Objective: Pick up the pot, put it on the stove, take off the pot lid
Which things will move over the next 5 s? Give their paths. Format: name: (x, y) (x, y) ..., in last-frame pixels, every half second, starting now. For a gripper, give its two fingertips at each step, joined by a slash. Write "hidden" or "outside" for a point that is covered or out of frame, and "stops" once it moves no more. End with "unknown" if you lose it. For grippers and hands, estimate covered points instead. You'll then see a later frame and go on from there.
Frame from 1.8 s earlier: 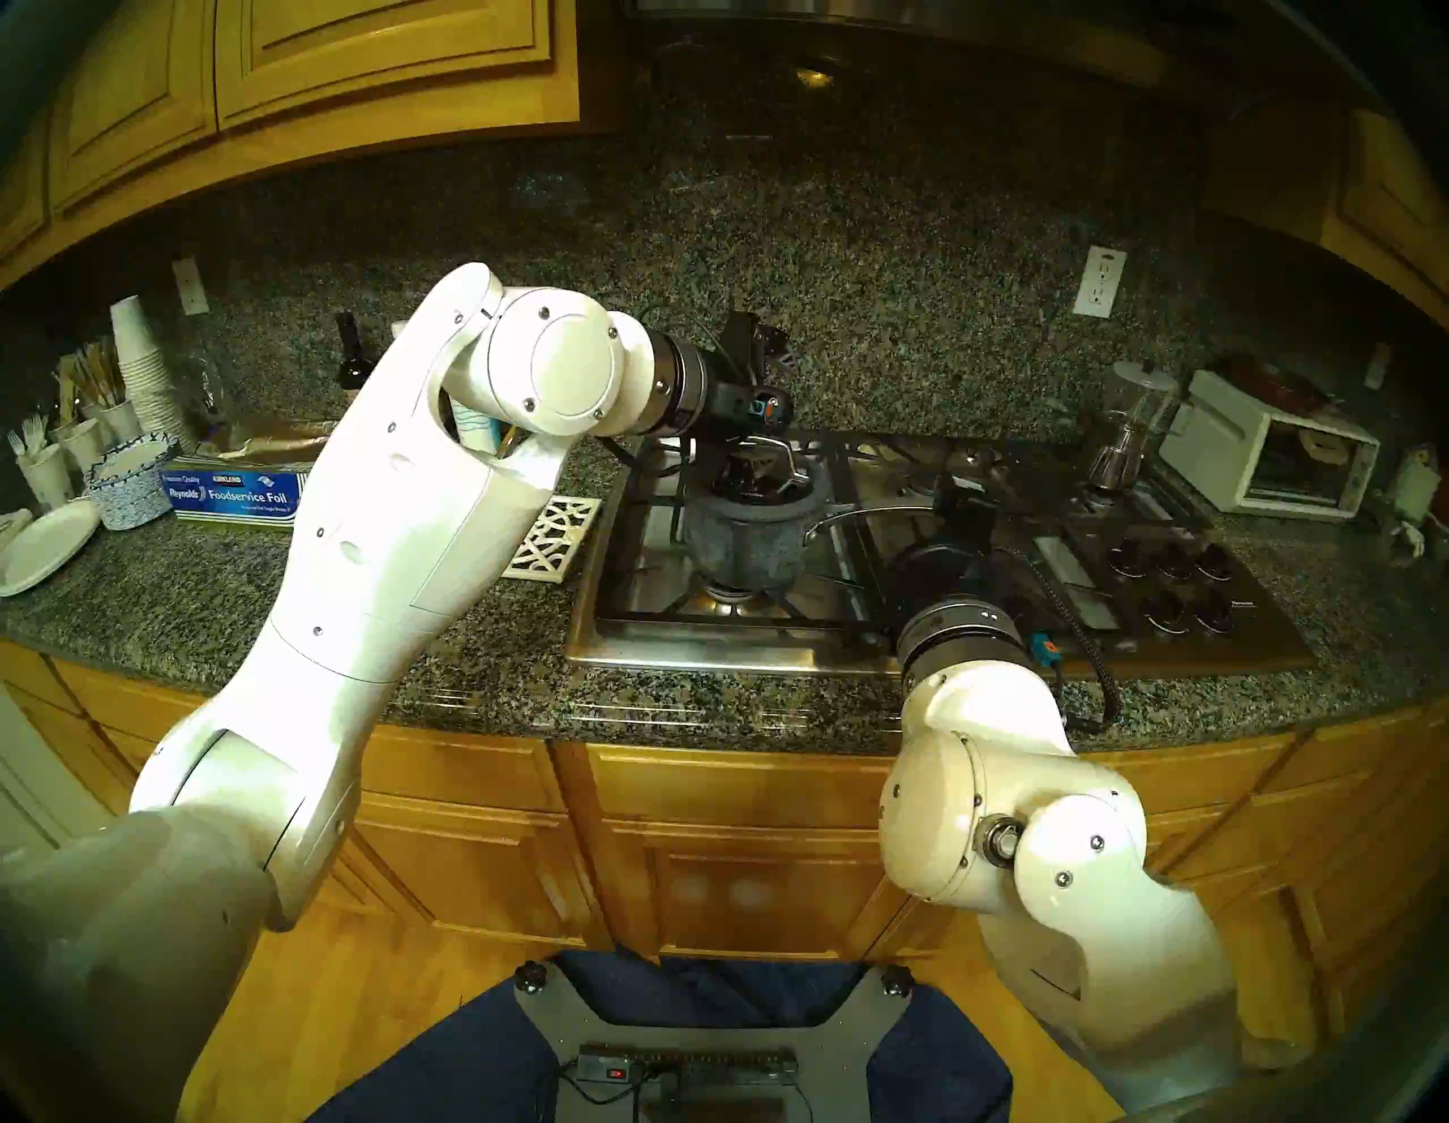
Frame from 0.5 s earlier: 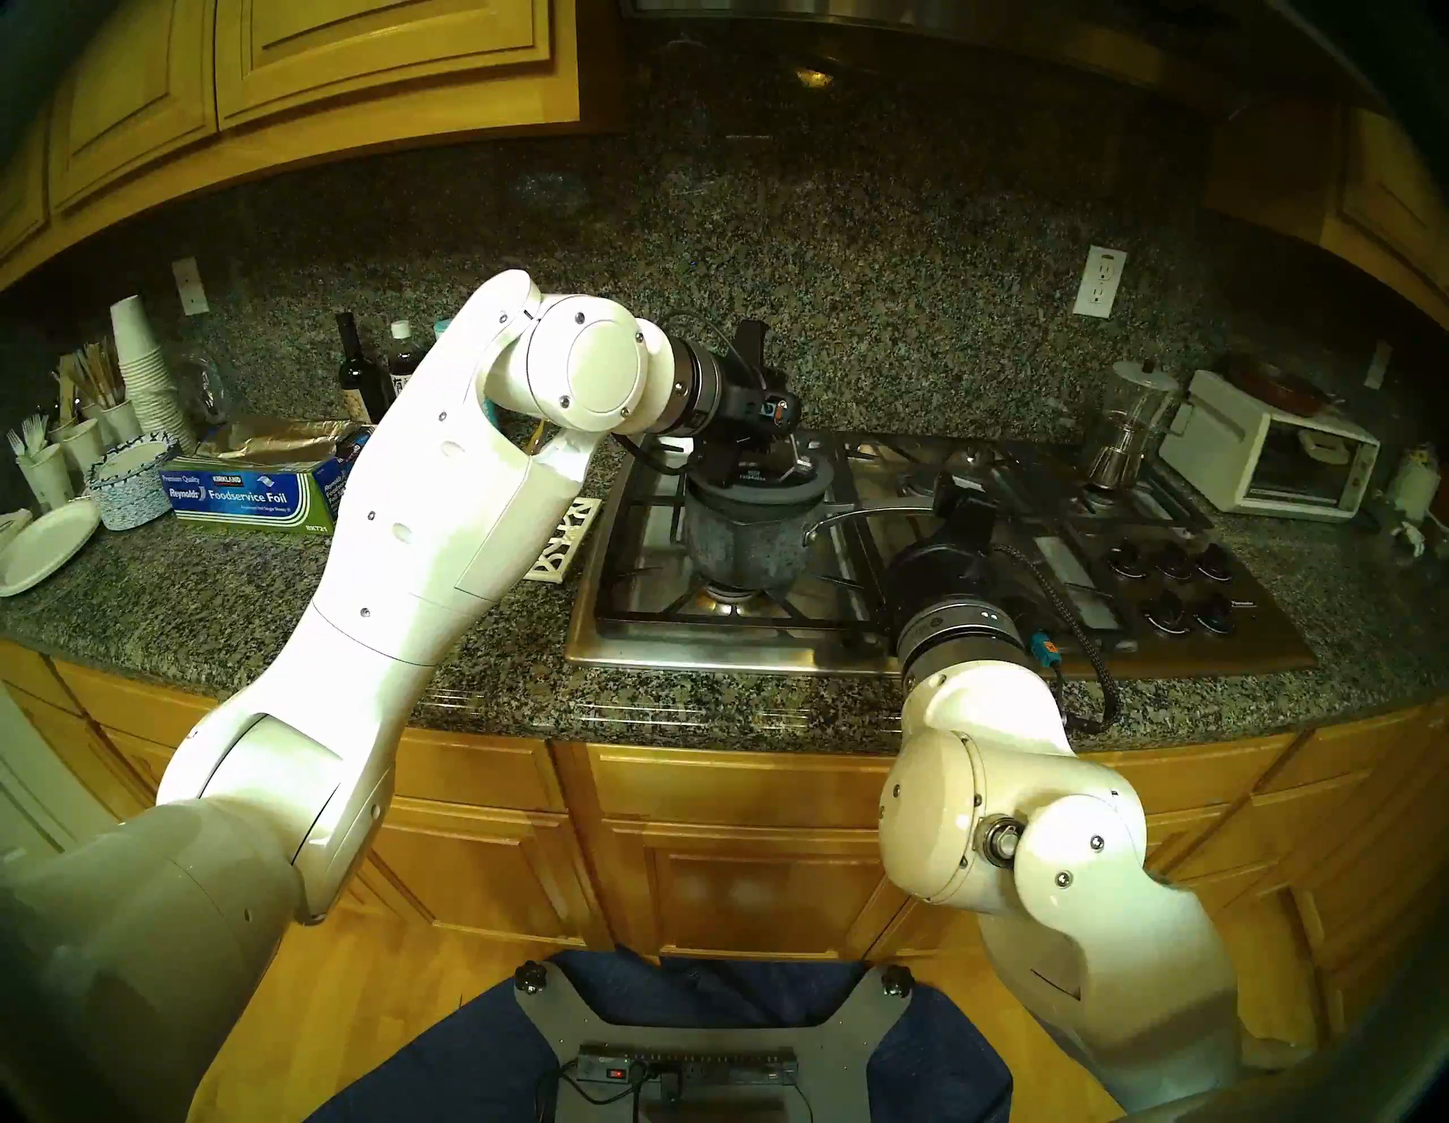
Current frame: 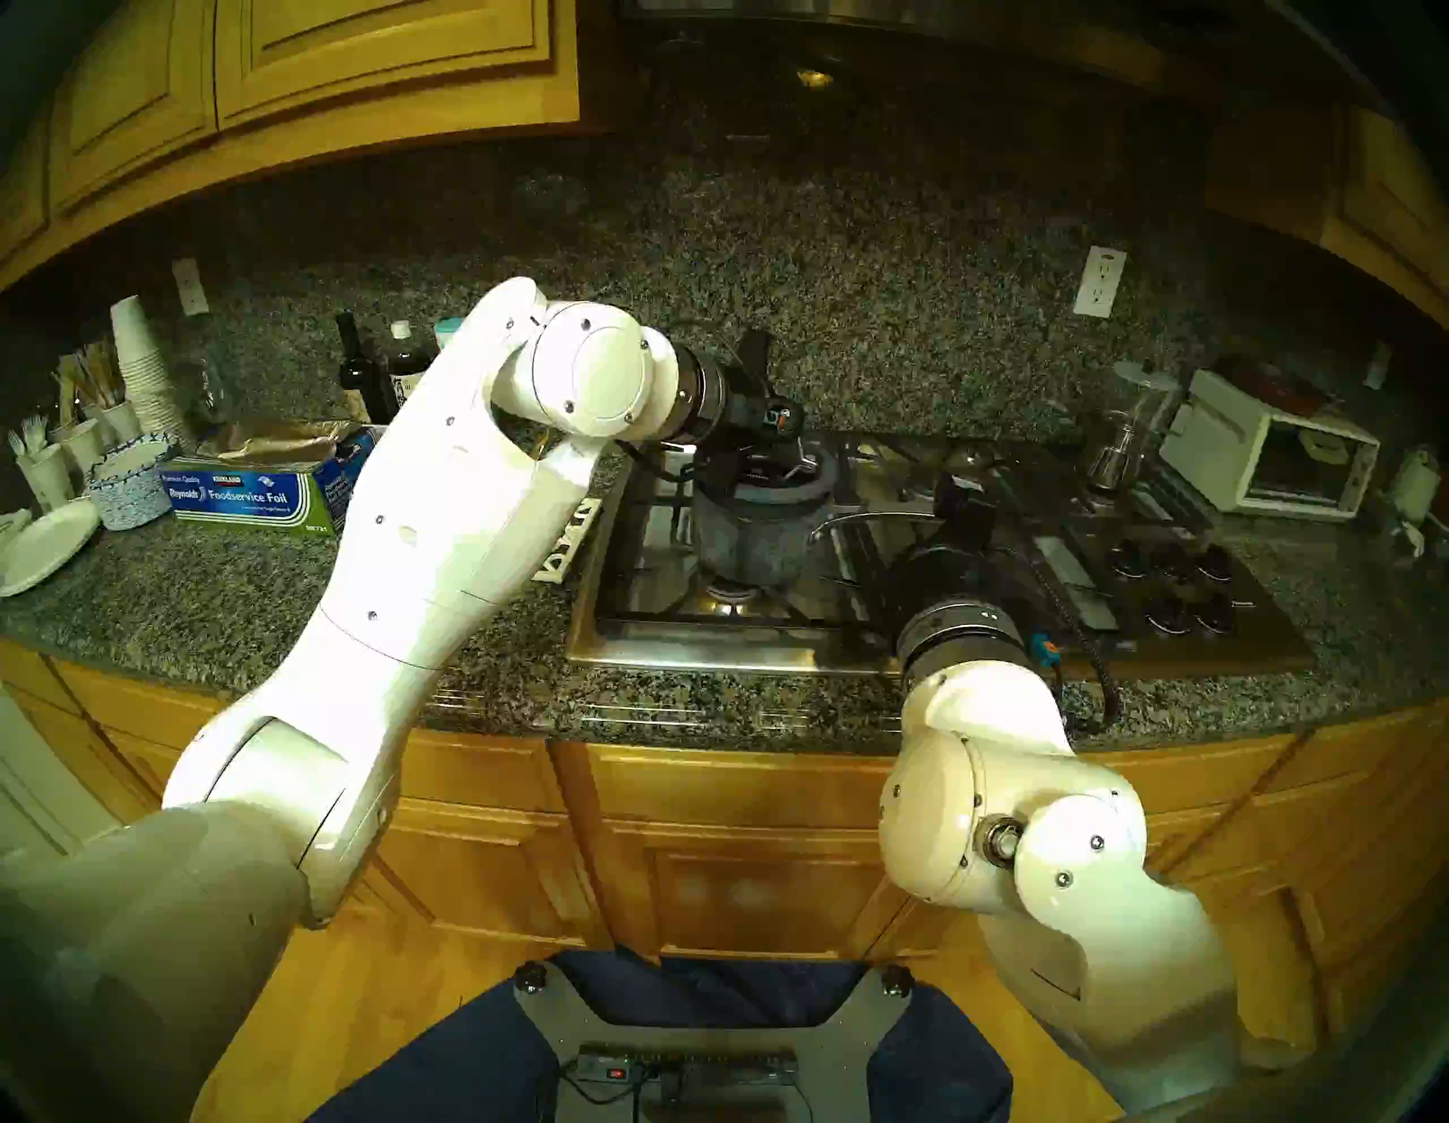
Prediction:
pot lid with metal handle: (765, 471) (765, 444) (758, 414) (723, 397) (681, 404) (643, 416) (607, 434) (575, 454) (553, 479) (543, 500) (539, 507)
robot's left gripper: (782, 421)/(781, 424) (775, 388)/(774, 391) (765, 348)/(765, 351) (724, 341)/(724, 344) (677, 342)/(676, 345) (639, 362)/(638, 364) (608, 390)/(608, 393) (577, 409)/(576, 412) (556, 440)/(556, 443) (544, 461)/(543, 463) (539, 466)/(539, 469)

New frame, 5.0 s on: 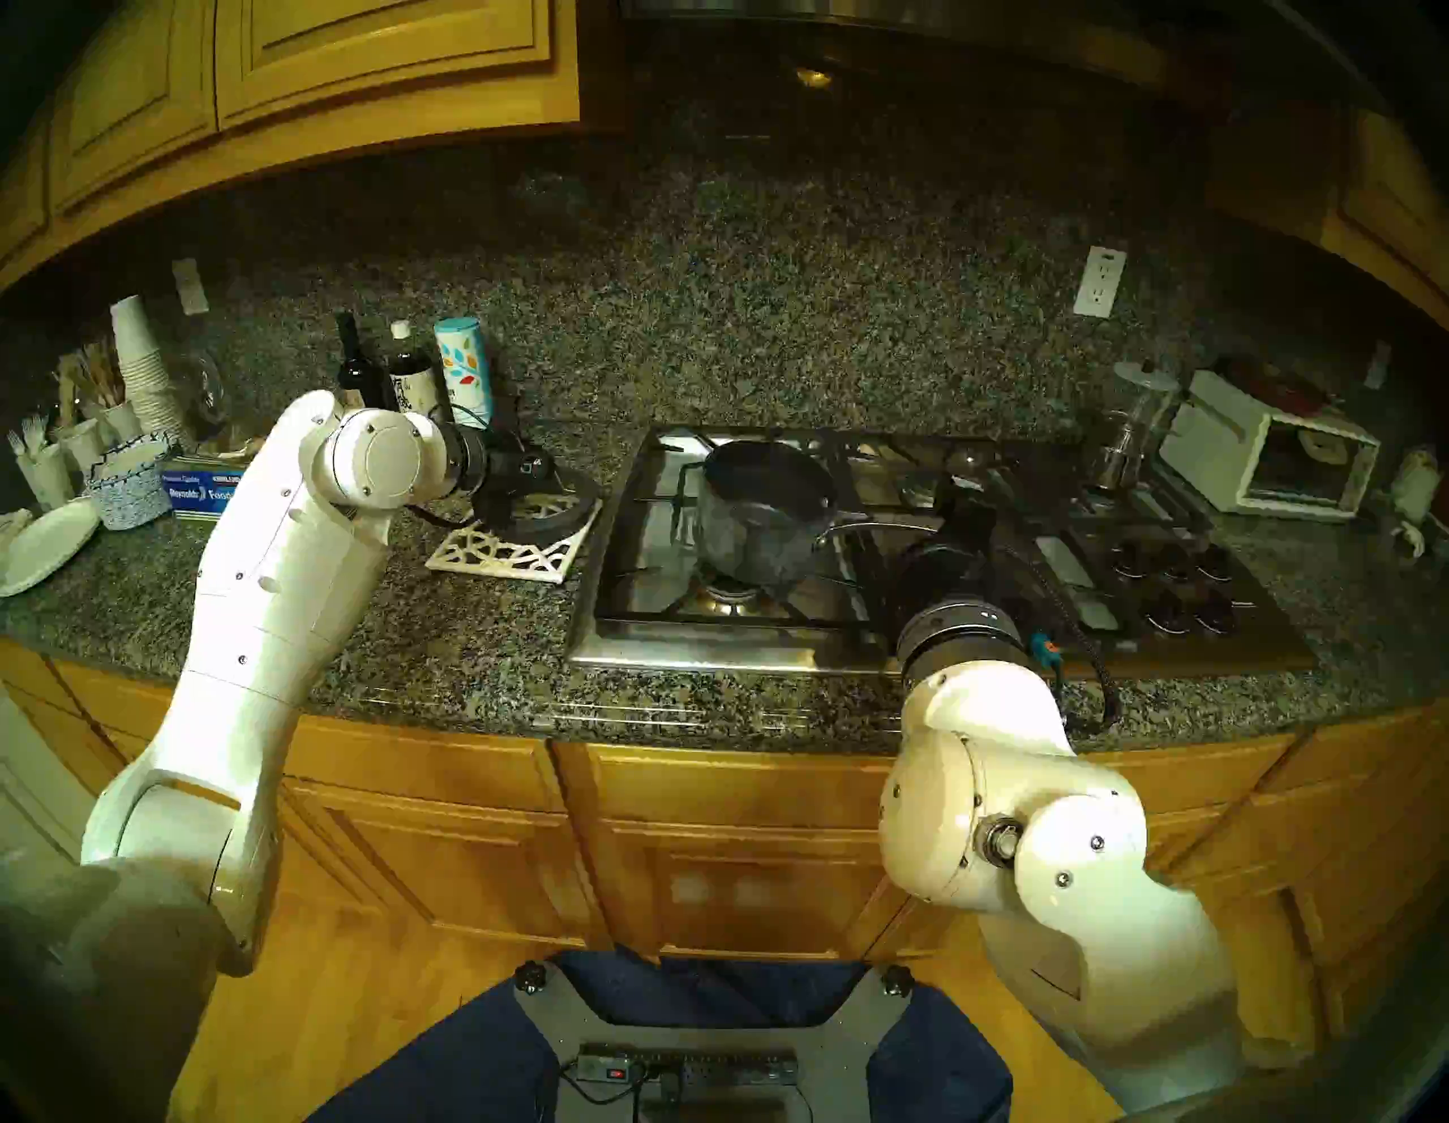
robot's left gripper: (539, 466)/(539, 469) (539, 473)/(539, 476) (534, 478)/(533, 481) (530, 477)/(530, 479) (532, 434)/(524, 496) (525, 422)/(515, 486) (523, 390)/(512, 462) (533, 402)/(522, 473) (528, 419)/(516, 488) (527, 419)/(515, 490) (515, 417)/(501, 490)

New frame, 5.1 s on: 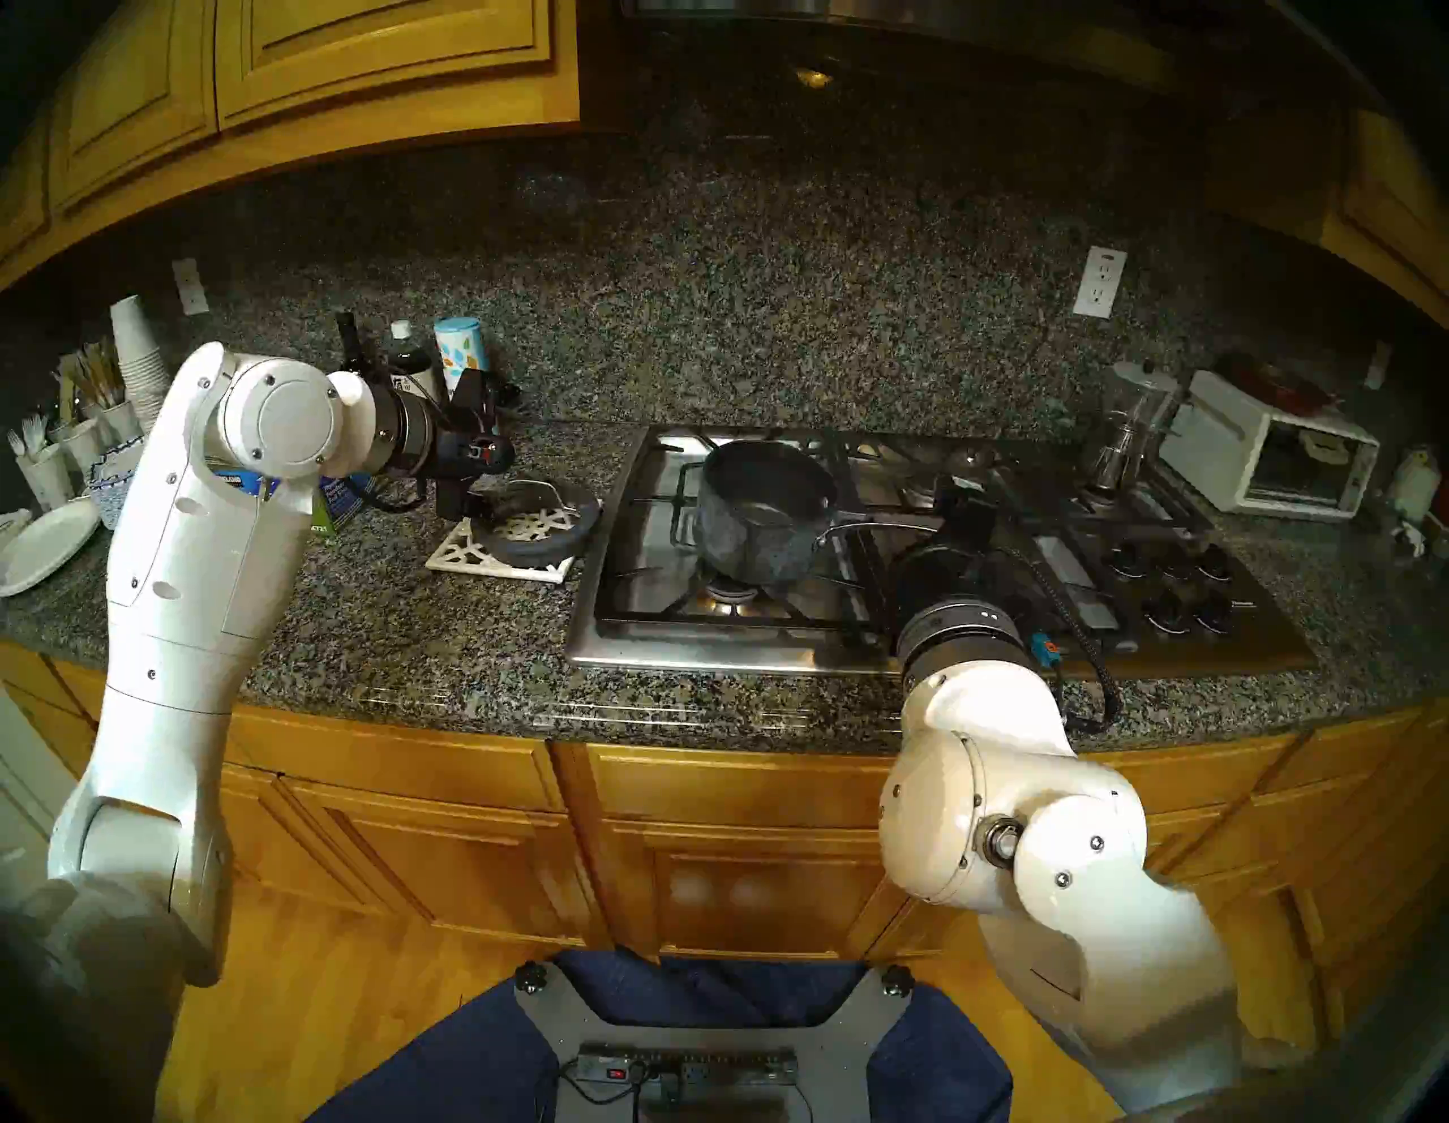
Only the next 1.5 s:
robot's left gripper: (514, 418)/(499, 491) (500, 409)/(484, 484) (494, 383)/(481, 461) (496, 373)/(484, 452)

